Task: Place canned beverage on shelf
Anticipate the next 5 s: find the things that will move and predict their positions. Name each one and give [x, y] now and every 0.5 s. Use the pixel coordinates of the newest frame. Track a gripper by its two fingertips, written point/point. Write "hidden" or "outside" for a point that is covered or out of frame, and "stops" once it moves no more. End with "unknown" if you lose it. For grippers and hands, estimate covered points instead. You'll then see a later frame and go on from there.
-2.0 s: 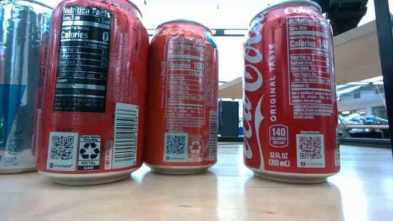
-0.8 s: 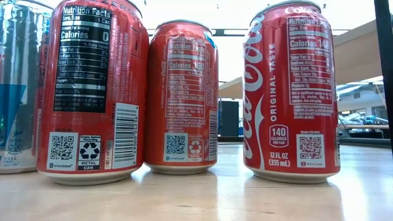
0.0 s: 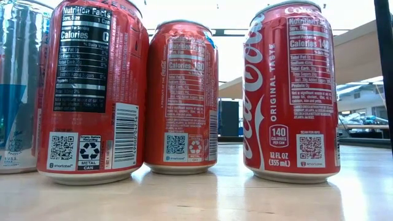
slim blue and silver can: [17, 85] [17, 85] [17, 85] hidden hidden hidden [233, 31] [231, 28] [228, 24] [225, 20] [225, 15]
robot's left gripper: [90, 19]/outside [79, 41]/outside [75, 58]/outside [94, 70]/[72, 61] [141, 75]/[139, 70] [177, 39]/[185, 26] [203, 25]/[215, 9] [228, 26]/[239, 10] [224, 20]/[229, 8] [216, 11]/outside [216, 2]/outside
robot's right gripper: outside outside outside outside outside outside outside outside outside outside/[235, 7] [226, 1]/[230, 14]

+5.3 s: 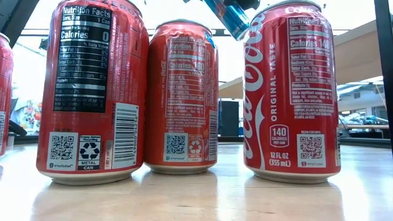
slim blue and silver can: [225, 12] [234, 8] [242, 3] [249, 0] hidden hidden hidden [212, 0] [208, 2] [204, 3] [204, 4]
robot's left gripper: [215, 2]/outside [216, 2]/outside outside outside outside outside outside [210, 12]/[219, 3] [200, 19]/[210, 16] [196, 21]/[206, 19] [196, 20]/[206, 18]
robot's right gripper: outside/[227, 12] outside/[226, 11] outside/[231, 7] outside outside outside outside outside outside outside outside

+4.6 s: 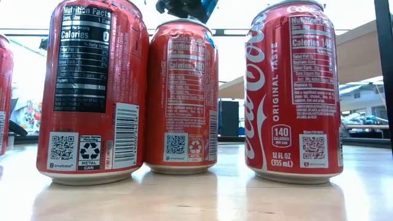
slim blue and silver can: [203, 4] [204, 4] [207, 3] [213, 2] hidden hidden hidden hidden [201, 4] [199, 3] [198, 3]
robot's left gripper: [196, 20]/[206, 18] [196, 20]/[206, 17] [196, 20]/[207, 17] [208, 12]/outside outside outside outside [212, 4]/outside [201, 19]/[209, 12] [199, 17]/[207, 12] [200, 16]/[208, 11]

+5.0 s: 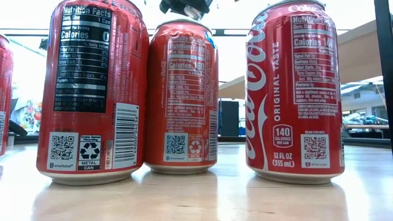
slim blue and silver can: [198, 3] [202, 4] [225, 7] [236, 25] [245, 38] [249, 44] [251, 46] stops
robot's left gripper: [200, 16]/[208, 11] [201, 15]/[210, 6] [200, 7]/outside outside outside [197, 6]/outside [197, 6]/outside [197, 6]/outside [197, 16]/outside [226, 49]/[236, 33] [231, 68]/[244, 59]
robot's right gripper: outside outside outside [230, 8]/[224, 22] [237, 24]/[231, 35] [241, 28]/[234, 40] [243, 33]/[237, 46] [240, 25]/[235, 42] outside/[227, 8] outside outside

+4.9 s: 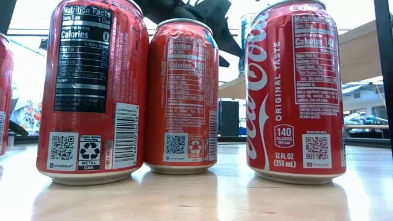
robot's left gripper: [230, 65]/[243, 55] [230, 75]/[243, 67] [228, 76]/[241, 69] [235, 70]/[248, 60] [240, 69]/[251, 56] [237, 69]/[250, 58] [236, 66]/[250, 56] [241, 59]/[255, 47] [243, 65]/[257, 54] [241, 71]/[257, 62] [241, 72]/[256, 62]

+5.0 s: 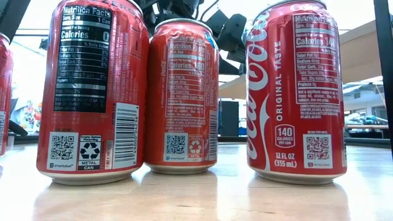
robot's left gripper: [241, 72]/[256, 62] [242, 72]/[257, 62] [236, 66]/[251, 56] [211, 56]/[223, 43] [209, 41]/[224, 15] [215, 17]/outside outside outside outside outside outside

